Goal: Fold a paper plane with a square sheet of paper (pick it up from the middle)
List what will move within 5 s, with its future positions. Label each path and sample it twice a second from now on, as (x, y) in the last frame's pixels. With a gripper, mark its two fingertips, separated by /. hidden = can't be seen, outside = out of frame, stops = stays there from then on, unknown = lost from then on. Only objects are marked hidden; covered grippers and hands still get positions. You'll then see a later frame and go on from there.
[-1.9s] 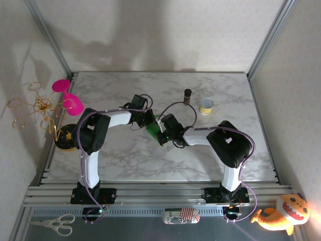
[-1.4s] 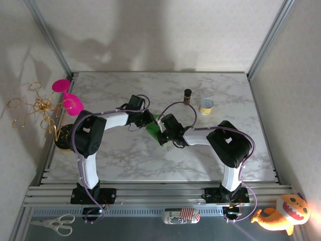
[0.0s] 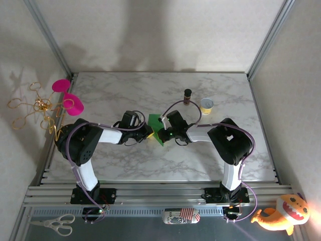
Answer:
robot's left gripper: (153, 133)/(153, 132) (153, 132)/(153, 131) (150, 120)/(151, 119) (150, 121)/(150, 121) (151, 121)/(151, 121) (150, 120)/(151, 120) (149, 124)/(151, 123) (153, 129)/(153, 128) (152, 130)/(153, 130) stops
robot's right gripper: (159, 135)/(159, 135) (158, 135)/(159, 135) (158, 135)/(158, 134) (158, 135)/(158, 134) (159, 135)/(159, 135) (158, 134)/(159, 134) (158, 133)/(158, 133) (158, 133)/(158, 133) (158, 133)/(158, 133) (157, 133)/(158, 133) (160, 127)/(163, 126)

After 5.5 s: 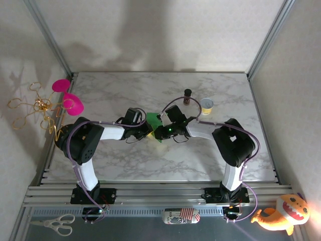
robot's right gripper: (155, 136)/(155, 136) (156, 140)/(156, 140) (156, 140)/(157, 140) (157, 140)/(158, 140) (157, 140)/(158, 140) (157, 140)/(158, 140) (158, 137)/(159, 137) (160, 138)/(161, 138) stops

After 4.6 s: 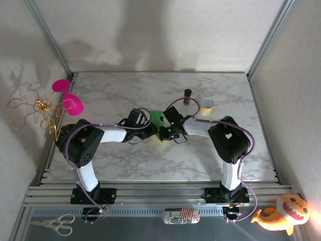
robot's left gripper: (157, 131)/(158, 131) (157, 133)/(157, 132) (157, 132)/(157, 132) (157, 132)/(157, 132) (157, 132)/(157, 132) (157, 130)/(158, 129) (154, 128)/(155, 128) (141, 119)/(143, 118) (154, 121)/(155, 121) (153, 126)/(154, 126) (154, 126)/(154, 126)

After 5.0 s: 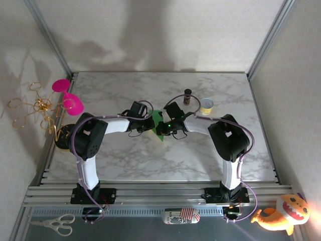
robot's left gripper: (154, 126)/(154, 126) (153, 126)/(153, 126) (153, 125)/(156, 125) (141, 120)/(146, 116) (146, 128)/(150, 125) (148, 126)/(151, 123) (150, 125)/(152, 123) (152, 125)/(154, 124) (153, 122)/(153, 122) stops
robot's right gripper: (157, 133)/(157, 133) (160, 138)/(160, 138) (164, 138)/(165, 138) (161, 132)/(162, 132) (162, 133)/(163, 133) (162, 133)/(163, 133) (162, 133)/(163, 133) (162, 133)/(163, 133) (162, 133)/(163, 133) (163, 124)/(168, 122) (159, 134)/(164, 130)

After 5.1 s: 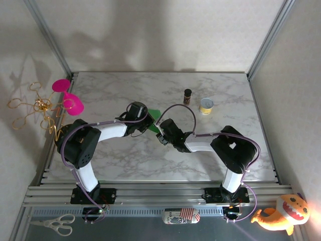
robot's left gripper: (153, 121)/(153, 121) (145, 123)/(148, 118) (144, 127)/(145, 125) (146, 129)/(147, 128) (147, 129)/(148, 128) (147, 129)/(148, 128) (145, 129)/(146, 128) (146, 128)/(148, 127) stops
robot's right gripper: (159, 134)/(164, 130) (161, 133)/(162, 132) (160, 134)/(161, 133) (158, 135)/(160, 133) (157, 134)/(160, 132) (157, 134)/(159, 133) stops

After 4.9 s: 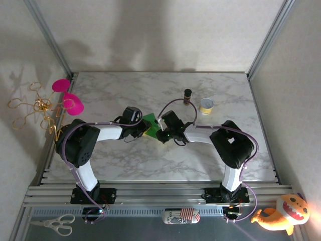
robot's left gripper: (146, 130)/(149, 127) (146, 130)/(150, 127) (146, 130)/(149, 127) (145, 130)/(147, 128) (146, 128)/(148, 126) (152, 126)/(153, 125) stops

